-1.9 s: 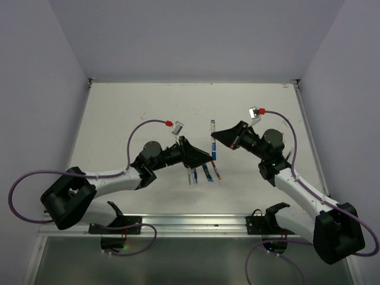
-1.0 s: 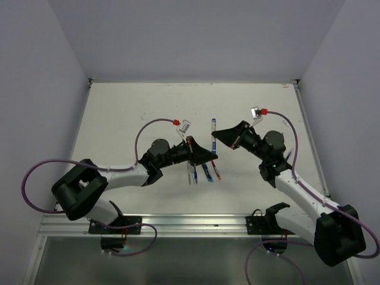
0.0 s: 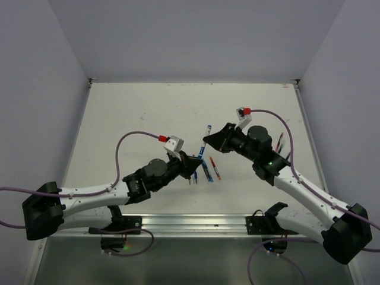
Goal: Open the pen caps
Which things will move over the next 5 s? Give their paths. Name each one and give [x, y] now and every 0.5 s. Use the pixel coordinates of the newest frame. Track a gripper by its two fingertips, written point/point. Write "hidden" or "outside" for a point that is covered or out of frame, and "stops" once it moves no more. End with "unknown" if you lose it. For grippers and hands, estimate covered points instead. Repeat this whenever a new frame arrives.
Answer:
blue and white marker: [204, 142] [212, 128] [219, 121] [223, 143] [223, 162] [222, 166] [221, 168] [220, 168] [218, 169] stops
blue marker cap: [200, 157] [204, 171] [196, 162] [164, 157] [161, 159] [159, 160] hidden hidden hidden hidden hidden
robot's left gripper: [202, 160]/[202, 160] [202, 164]/[202, 164] [204, 171]/[204, 172] [164, 158]/[164, 158] [161, 160]/[161, 160] [160, 161]/[160, 161] [159, 163]/[159, 163] [158, 169]/[158, 169] [160, 168]/[160, 168] [161, 166]/[161, 166] [159, 166]/[163, 166]
robot's right gripper: [205, 137]/[207, 137] [205, 130]/[206, 130] [221, 113]/[222, 114] [222, 139]/[224, 139] [221, 158]/[223, 158] [219, 161]/[221, 161] [219, 164]/[221, 164] [216, 164]/[220, 163] [215, 164]/[223, 163] [218, 160]/[227, 158] [219, 158]/[229, 156]

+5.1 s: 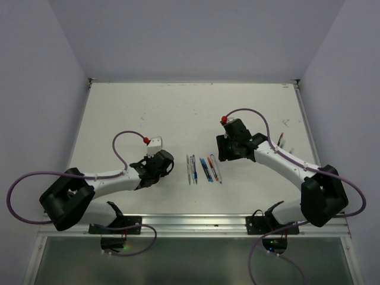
purple pen: [286, 160] [286, 160] [286, 160] [286, 160] [286, 160] [286, 160] [268, 153] [239, 141] [207, 165] [202, 164] [202, 165]
robot's left gripper: [159, 166]/[163, 166] [163, 159]/[169, 158] [178, 152]/[184, 152] [182, 163]/[188, 164] [182, 163]/[188, 165] [182, 164]/[188, 165] [182, 164]/[188, 166] [190, 157]/[197, 159] [190, 151]/[196, 152] [192, 153]/[197, 153] [196, 152]/[200, 152]
robot's right gripper: [220, 158]/[229, 156] [229, 151]/[239, 151] [265, 145]/[275, 149] [278, 138]/[284, 142] [287, 149]/[292, 153] [288, 157]/[291, 160] [292, 157]/[292, 157] [245, 131]/[245, 131] [203, 163]/[203, 163] [200, 160]/[200, 160] [200, 161]/[200, 161]

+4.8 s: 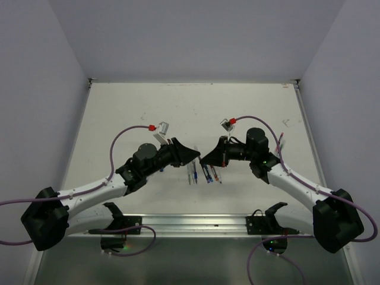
purple pen: [202, 164] [201, 165] [200, 165] [199, 165] [197, 168] [201, 176] [218, 173] [227, 169] [225, 169] stops
robot's left gripper: [195, 153]/[199, 152] [197, 152]/[201, 151] [199, 151]/[199, 151] [199, 151]/[199, 151] [193, 151]/[193, 151] [172, 127]/[172, 127] [158, 143]/[158, 143] [161, 152]/[162, 152] [171, 159]/[171, 159] [172, 164]/[172, 164] [169, 166]/[169, 166]
robot's right gripper: [200, 161]/[200, 161] [199, 162]/[199, 162] [198, 162]/[198, 162] [196, 165]/[197, 164] [194, 166]/[194, 166] [197, 177]/[197, 176] [220, 163]/[221, 163] [225, 167]/[225, 167] [221, 166]/[222, 166] [219, 166]/[223, 165] [219, 159]/[223, 158]

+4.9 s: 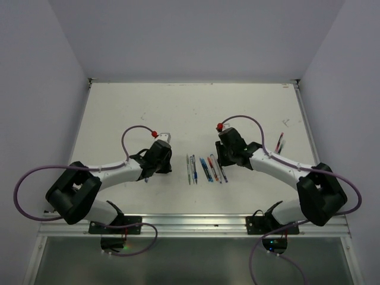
green pen: [279, 153] [279, 153] [279, 153] [279, 153] [279, 153] [279, 153] [279, 152] [280, 150] [261, 155] [222, 165] [211, 172]
pink-red pen: [278, 144] [278, 144] [278, 144] [278, 144] [278, 144] [278, 144] [273, 142] [268, 140] stops
robot's left gripper: [169, 167]/[169, 167] [166, 165]/[168, 166] [165, 165]/[169, 165] [168, 158]/[172, 158] [180, 159]/[184, 160] [186, 167]/[189, 169] [187, 169]/[190, 171] [187, 170]/[190, 171] [195, 171]/[199, 172] [200, 169]/[204, 170] [195, 158]/[200, 157]
robot's right gripper: [219, 161]/[222, 160] [220, 158]/[224, 157] [221, 160]/[225, 159] [228, 150]/[235, 149] [275, 131]/[282, 135] [282, 145]/[287, 148] [280, 147]/[283, 149] [281, 149]/[282, 150] [257, 140]/[258, 140] [217, 157]/[218, 157] [207, 165]/[208, 165]

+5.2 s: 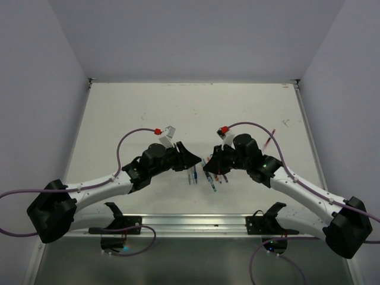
green pen: [209, 175] [206, 176] [203, 177] [202, 175] [201, 175] [199, 177] [205, 181] [222, 174] [232, 170] [230, 171] [229, 171]
robot's left gripper: [195, 160]/[200, 159] [197, 160]/[202, 159] [197, 159]/[202, 158] [200, 159]/[202, 158] [200, 159]/[201, 159] [198, 160]/[198, 160] [189, 136]/[189, 136] [173, 149]/[174, 148] [177, 163]/[178, 163] [175, 166]/[176, 166] [171, 169]/[172, 169]
robot's right gripper: [204, 168]/[205, 167] [199, 171]/[200, 171] [198, 171]/[199, 170] [198, 167]/[199, 166] [197, 168]/[200, 167] [196, 171]/[196, 171] [199, 185]/[200, 185] [222, 163]/[223, 163] [233, 163]/[234, 163] [226, 164]/[228, 164] [223, 164]/[230, 163]

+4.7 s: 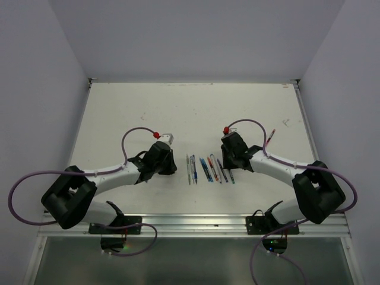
pink-red pen: [268, 140] [268, 140] [268, 140] [268, 140] [268, 140] [268, 140] [268, 140] [265, 140] [241, 145] [214, 156] [206, 162]
robot's left gripper: [174, 168]/[175, 168] [170, 168]/[171, 168] [167, 168]/[169, 168] [166, 167]/[169, 167] [170, 155]/[175, 156] [175, 161]/[179, 162] [179, 162]/[183, 163] [181, 161]/[184, 162] [192, 164]/[194, 164] [197, 171]/[201, 172] [200, 175]/[204, 175]
robot's right gripper: [224, 164]/[228, 164] [223, 161]/[231, 160] [224, 162]/[232, 162] [224, 162]/[232, 161] [239, 148]/[252, 151] [266, 139]/[274, 143] [266, 136]/[272, 139] [268, 136]/[269, 137] [241, 131]/[241, 131] [210, 156]/[210, 156] [204, 157]/[204, 157]

